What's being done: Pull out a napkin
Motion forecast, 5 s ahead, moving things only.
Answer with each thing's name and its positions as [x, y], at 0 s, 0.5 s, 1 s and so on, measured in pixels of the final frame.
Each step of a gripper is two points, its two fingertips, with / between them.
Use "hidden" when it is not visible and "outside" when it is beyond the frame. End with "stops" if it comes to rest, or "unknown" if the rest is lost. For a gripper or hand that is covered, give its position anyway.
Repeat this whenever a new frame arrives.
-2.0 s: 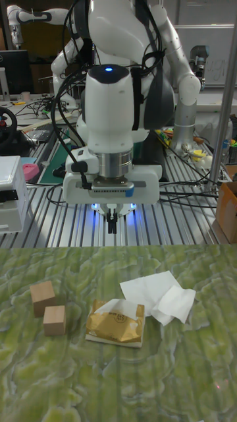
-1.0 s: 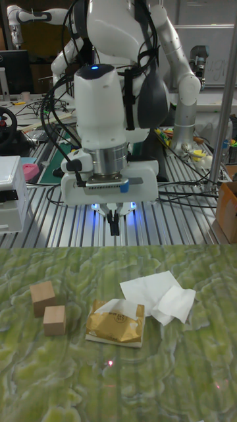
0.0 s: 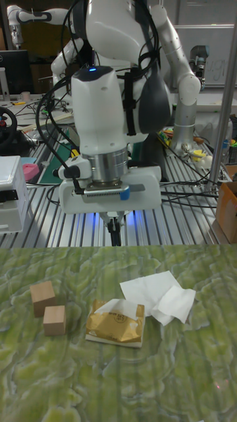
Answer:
robot gripper: [114, 245]/[119, 245] [114, 245]/[119, 245] [112, 248]/[122, 249] [109, 251]/[126, 252] [107, 254]/[129, 256] [104, 257]/[133, 259] [102, 260]/[137, 263] [99, 263]/[140, 267] [99, 275]/[142, 279] [100, 284]/[142, 288] [101, 295]/[142, 298]

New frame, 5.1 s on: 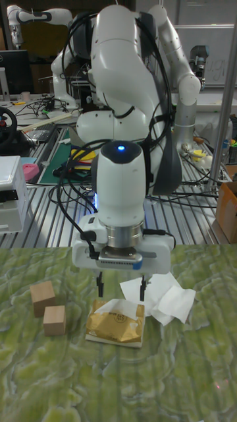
gold napkin pack: [116, 323] [116, 323] [116, 323] [116, 323] [116, 323] [116, 323] [116, 323] [116, 323] [116, 323] [118, 323] [120, 315]
white napkin: [118, 307] [118, 307] [118, 307] [118, 307] [118, 307] [118, 308] [119, 310] [118, 310] [117, 310] [119, 307] [120, 295]
robot gripper: [101, 297]/[142, 300] [101, 302]/[141, 306] [102, 305]/[141, 308] [104, 306]/[143, 309] [103, 306]/[142, 309] [105, 307]/[138, 309] [111, 307]/[131, 309] [115, 308]/[127, 309] [119, 308]/[124, 309] [120, 302]/[125, 302] [119, 284]/[124, 285]

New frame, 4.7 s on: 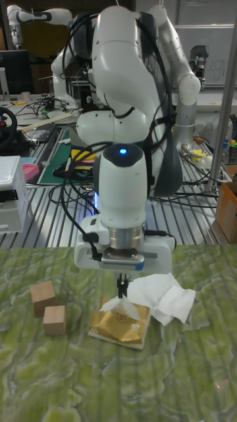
gold napkin pack: [120, 323] [120, 309] [123, 298] [122, 300] [122, 303] [122, 304] [121, 303] [119, 310] [118, 317] [117, 321] [117, 321]
white napkin: [121, 306] [120, 288] [122, 275] [121, 278] [121, 281] [121, 282] [120, 278] [117, 276] [115, 274] [120, 275] [137, 280]
robot gripper: [120, 298]/[125, 298] [118, 276]/[123, 276] [117, 261]/[122, 261] [117, 264]/[122, 264] [116, 266]/[122, 267] [116, 266]/[121, 267] [116, 263]/[121, 263] [116, 260]/[121, 260] [116, 256]/[121, 257] [119, 253]/[128, 254] [127, 248]/[143, 252]

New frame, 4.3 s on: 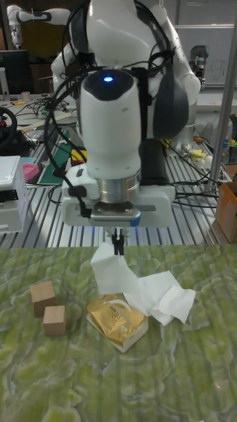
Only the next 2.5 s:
white napkin: [113, 273] [130, 278] [148, 284] [165, 289] [182, 294] [193, 298]
robot gripper: [116, 254]/[121, 255] [124, 250]/[137, 253] [131, 246]/[152, 250] [138, 242]/[167, 248] [146, 237]/[182, 246] [150, 235]/[191, 245]

